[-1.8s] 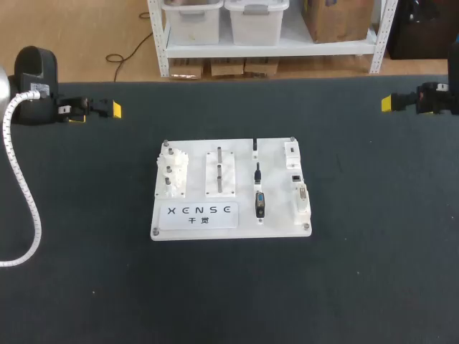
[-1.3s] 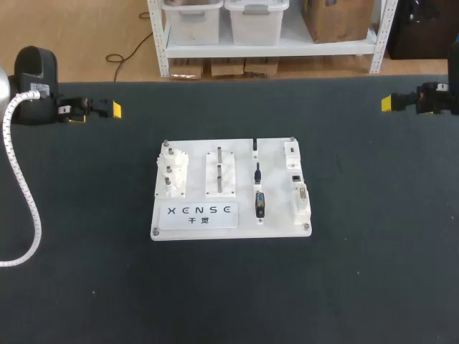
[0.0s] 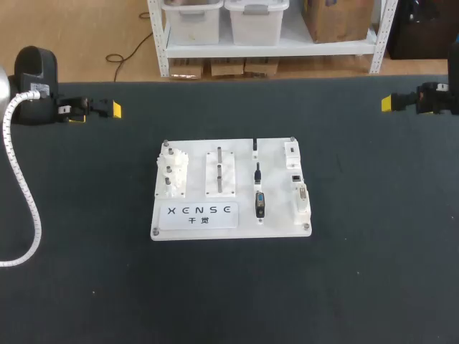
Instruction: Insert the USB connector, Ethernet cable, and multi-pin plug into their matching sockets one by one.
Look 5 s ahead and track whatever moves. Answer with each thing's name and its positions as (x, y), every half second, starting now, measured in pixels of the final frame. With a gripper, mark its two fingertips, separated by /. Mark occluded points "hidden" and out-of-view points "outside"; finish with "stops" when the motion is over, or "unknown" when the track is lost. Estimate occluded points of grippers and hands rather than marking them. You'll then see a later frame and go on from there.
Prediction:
robot's right gripper: (385, 107)/(416, 109) (385, 107)/(416, 109) (385, 107)/(416, 109) (330, 94)/(366, 96) (281, 122)/(324, 123) (255, 141)/(299, 141) (240, 136)/(282, 137) (241, 137)/(283, 138) (242, 141)/(283, 143) (239, 145)/(279, 145) (246, 145)/(271, 145)

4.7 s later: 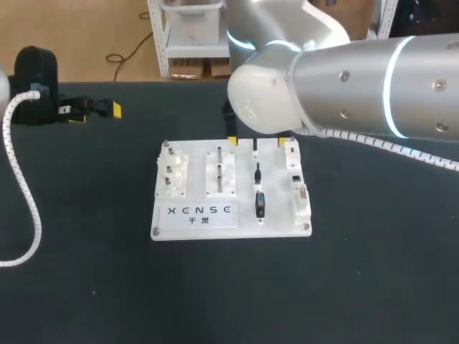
small black USB connector: (255, 145) (255, 145) (255, 145) (255, 145) (255, 144) (257, 136) (278, 135) (291, 140) (293, 143) stops
robot's right gripper: (239, 144)/(280, 144) (251, 147)/(269, 147) (253, 147)/(266, 147) (257, 146)/(260, 145) (256, 144)/(259, 144) (257, 136)/(261, 136) (277, 135)/(281, 135) (291, 140)/(295, 141) stops

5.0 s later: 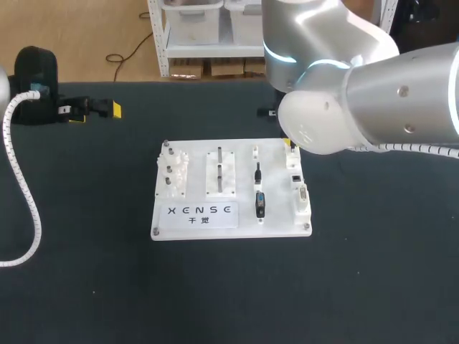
black Ethernet plug: (257, 173) (257, 173) (257, 173) (257, 173) (257, 173) (257, 173) (257, 173) (259, 168) (263, 159) (287, 159) (301, 165)
robot's right gripper: (293, 143)/(297, 143) (295, 148)/(298, 148) (284, 143)/(301, 143) (258, 141)/(300, 142) (246, 164)/(289, 164) (247, 173)/(279, 172) (255, 177)/(273, 176) (258, 176)/(265, 176) (259, 165)/(265, 165) (287, 160)/(294, 160) (300, 167)/(306, 167)

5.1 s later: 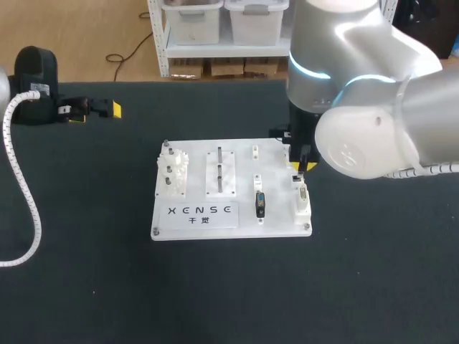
robot's right gripper: (301, 168)/(307, 168) (298, 169)/(304, 169) (298, 171)/(305, 171) (297, 174)/(304, 174) (296, 171)/(303, 171) (267, 162)/(305, 160) (248, 192)/(294, 189) (241, 202)/(286, 197) (244, 205)/(283, 203) (253, 207)/(272, 207) (256, 206)/(266, 205)

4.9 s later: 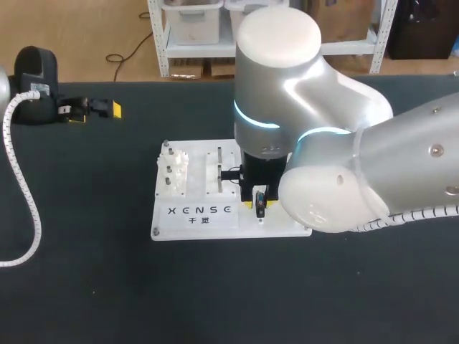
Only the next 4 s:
black multi-pin plug with blue label: (260, 205) (261, 200) (272, 187) (290, 179) (299, 183) (305, 185) stops
robot's right gripper: (254, 206)/(267, 205) (258, 203)/(266, 203) (266, 185)/(275, 185) (291, 179)/(300, 179) (299, 182)/(308, 182) (302, 186)/(311, 186) stops

